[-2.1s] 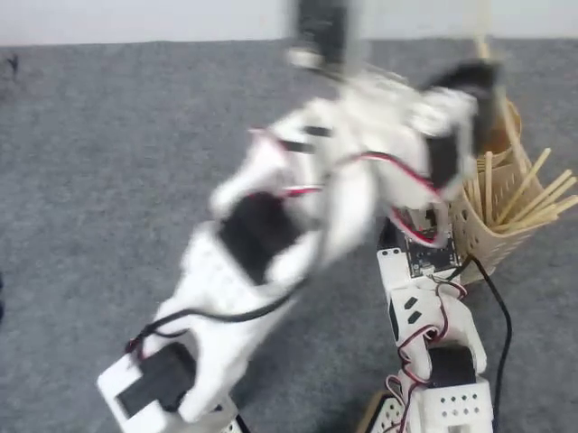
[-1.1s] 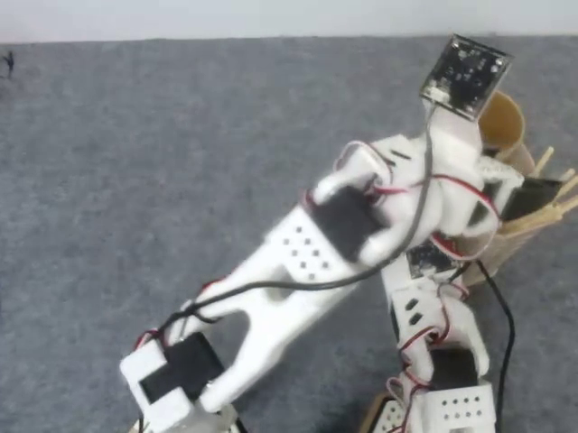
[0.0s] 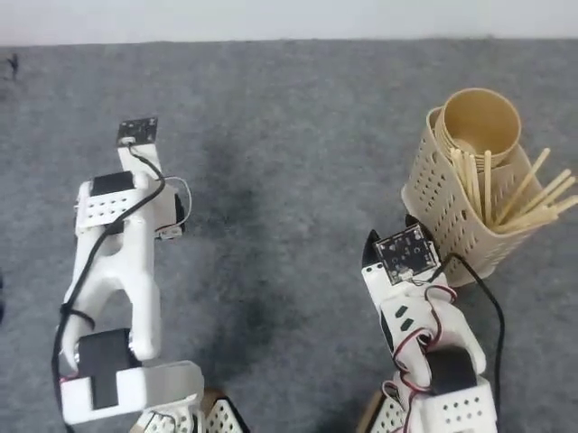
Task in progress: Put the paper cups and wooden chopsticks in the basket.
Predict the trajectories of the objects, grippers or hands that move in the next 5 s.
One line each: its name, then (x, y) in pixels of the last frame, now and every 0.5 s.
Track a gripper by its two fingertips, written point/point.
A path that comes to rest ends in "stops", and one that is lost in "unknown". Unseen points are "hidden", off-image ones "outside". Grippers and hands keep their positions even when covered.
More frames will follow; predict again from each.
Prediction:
left gripper: (163, 227)/(179, 230) (155, 234)/(206, 242) (152, 233)/(212, 241) (163, 234)/(199, 241) (187, 223)/(210, 228) (192, 213)/(213, 216) (188, 212)/(207, 216) (182, 218)/(202, 220) (173, 226)/(193, 226) (221, 212)/(236, 215) (259, 205)/(270, 208)
right gripper: (374, 229)/(407, 214) (373, 230)/(409, 213) (372, 228)/(404, 214) (375, 227)/(421, 212) (376, 229)/(434, 211) (370, 231)/(427, 210) (368, 231)/(424, 209) (368, 231)/(424, 209) (368, 232)/(424, 208) (367, 229)/(396, 218) (368, 227)/(384, 223)

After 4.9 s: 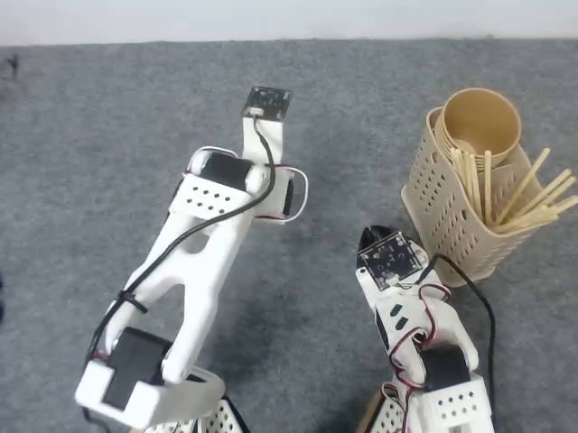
wooden chopstick: (515, 223) (515, 223) (515, 223) hidden hidden hidden (511, 198) (458, 211) (392, 226) (383, 218) (386, 203)
beige perforated basket: (471, 198) (471, 198) (471, 198) (471, 198) (468, 196) (463, 191) (458, 186) (405, 195) (340, 207) (327, 205) (327, 202)
stack of brown paper cups: (477, 135) (477, 135) (477, 135) (477, 135) (471, 137) (457, 142) (443, 147) (379, 168) (302, 193) (290, 189) (291, 177)
bunch of wooden chopsticks: (503, 201) (503, 201) (503, 201) (503, 201) (503, 199) (502, 193) (501, 187) (448, 202) (382, 222) (371, 212) (371, 194)
left gripper: (259, 202)/(270, 206) (259, 215)/(269, 217) (201, 197)/(211, 198) (185, 189)/(194, 189) (167, 182)/(174, 182) (166, 181)/(173, 181) (164, 180)/(171, 180) (152, 179)/(159, 179) (138, 178)/(146, 178) stops
right gripper: (367, 227)/(375, 226) (376, 227)/(420, 211) (412, 172)/(468, 155) (444, 121)/(498, 109) (454, 127)/(495, 126) (437, 140)/(467, 138) (421, 153)/(439, 149) (364, 182)/(379, 175) (297, 215)/(310, 204) (312, 193)/(333, 177) (355, 150)/(391, 125)

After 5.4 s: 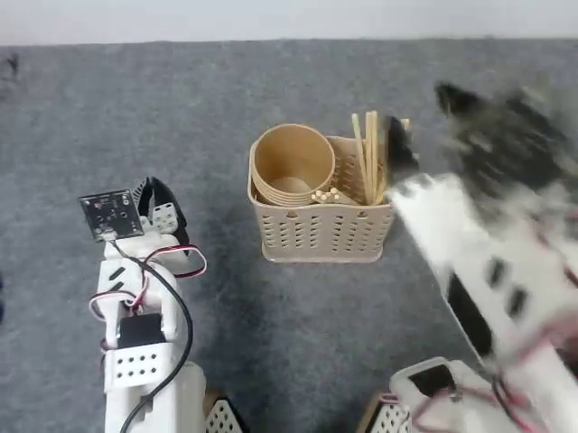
left gripper: (146, 179)/(154, 178) (125, 172)/(147, 166) (104, 165)/(141, 155) (95, 163)/(142, 150) (135, 193)/(166, 183) (169, 255)/(178, 254) (167, 281)/(176, 280) (166, 288)/(175, 288) (175, 288)/(184, 287) (183, 287)/(192, 287) (183, 287)/(192, 287)
right gripper: (390, 115)/(438, 84) (426, 144)/(473, 124) (462, 172)/(507, 165) (474, 199)/(518, 199) (406, 224)/(450, 213) (404, 266)/(439, 263) (400, 292)/(423, 290) stops

